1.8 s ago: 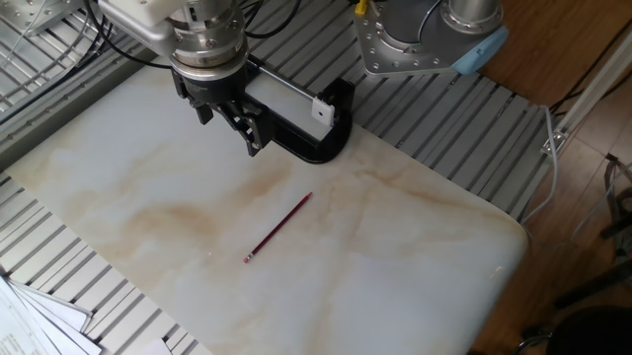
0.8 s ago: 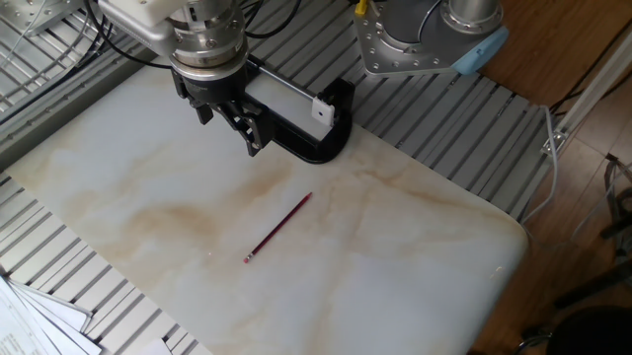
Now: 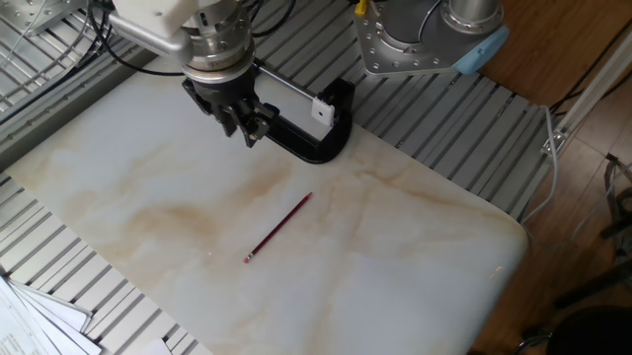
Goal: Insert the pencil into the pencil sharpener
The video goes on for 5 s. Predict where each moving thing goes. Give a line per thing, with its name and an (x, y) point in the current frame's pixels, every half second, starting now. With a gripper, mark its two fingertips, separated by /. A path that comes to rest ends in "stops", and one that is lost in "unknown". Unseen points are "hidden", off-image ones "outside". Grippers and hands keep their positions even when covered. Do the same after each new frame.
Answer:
gripper: (245, 136)/(240, 134) (249, 134)/(244, 132) (250, 131)/(245, 129) (251, 131)/(246, 129) (251, 131)/(246, 130) (251, 132)/(246, 130) (251, 133)/(249, 132) (268, 173)/(243, 162) (261, 190)/(235, 177) (250, 207)/(226, 192) (249, 219)/(225, 204)

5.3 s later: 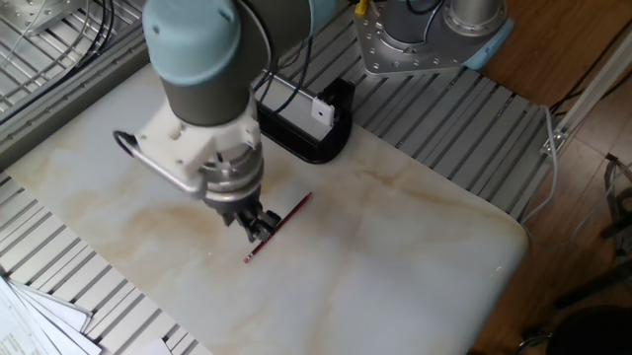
gripper: (255, 236)/(232, 221) (266, 244)/(244, 229) (271, 241)/(249, 227) (273, 233)/(251, 219) (277, 235)/(255, 221) (285, 245)/(264, 231) (284, 245)/(263, 231) (280, 243)/(259, 229) (277, 242)/(259, 230) (277, 241)/(260, 230) (281, 241)/(265, 230)

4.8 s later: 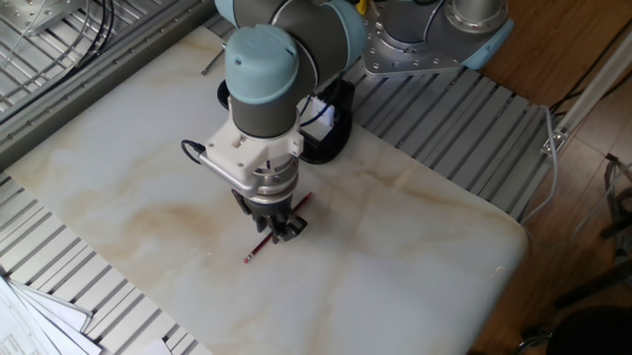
red pencil: (278, 228) (278, 228) (276, 228) (270, 225) (266, 211) (267, 191) (266, 174) (267, 171) (263, 167) (264, 165) (270, 162)
gripper: (279, 241)/(263, 230) (281, 241)/(267, 231) (274, 236)/(273, 236) (269, 233)/(268, 233) (261, 229)/(261, 229) (264, 199)/(264, 199) (261, 185)/(261, 185) (263, 178)/(262, 178) (256, 175)/(255, 174) (258, 173)/(258, 172) (264, 169)/(264, 168)

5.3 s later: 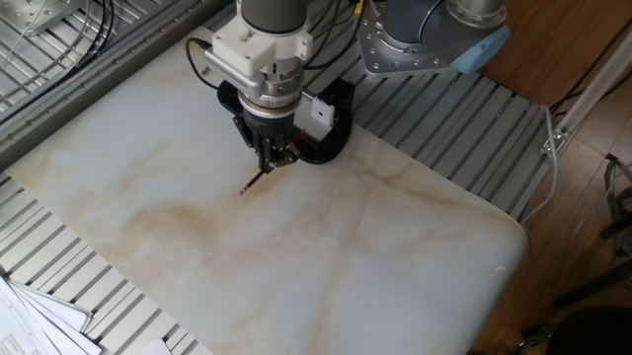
red pencil: (274, 160) (275, 159) (275, 157) (276, 155) (278, 154) (279, 154) (280, 153) (282, 151) (283, 150) (283, 148) (285, 145)
gripper: (268, 169)/(267, 169) (269, 168)/(269, 168) (271, 164)/(270, 164) (271, 162)/(270, 162) (274, 162)/(274, 162) (275, 162)/(275, 162) (276, 162)/(275, 161) (278, 159)/(277, 158) (280, 156)/(279, 155) stops

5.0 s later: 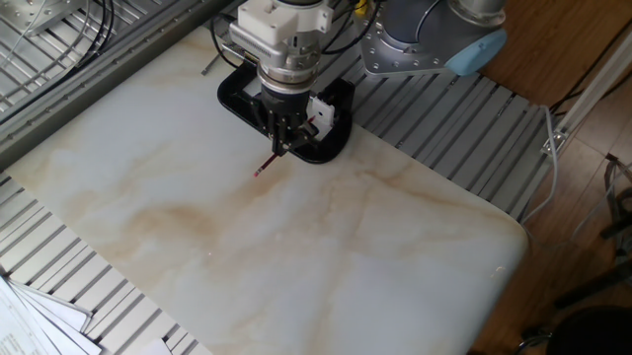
red pencil: (285, 145) (288, 145) (292, 143) (293, 141) (293, 140) (294, 139) (296, 137) (301, 131) (307, 124) (310, 124) (312, 123)
gripper: (281, 152)/(280, 152) (285, 151)/(284, 151) (288, 150)/(287, 150) (290, 148)/(289, 148) (290, 147)/(289, 147) (291, 147)/(290, 146) (292, 145)/(292, 144) (299, 138)/(299, 138) (303, 133)/(303, 133) stops

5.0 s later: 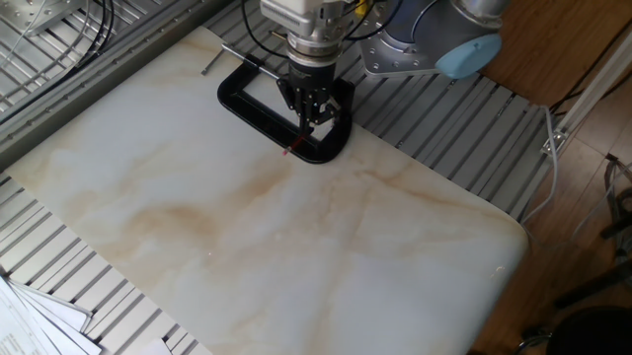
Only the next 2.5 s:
gripper: (308, 132)/(308, 132) (319, 135)/(301, 125) (318, 134)/(299, 125) (304, 139)/(304, 139) (296, 140)/(296, 140) (291, 143)/(290, 143)

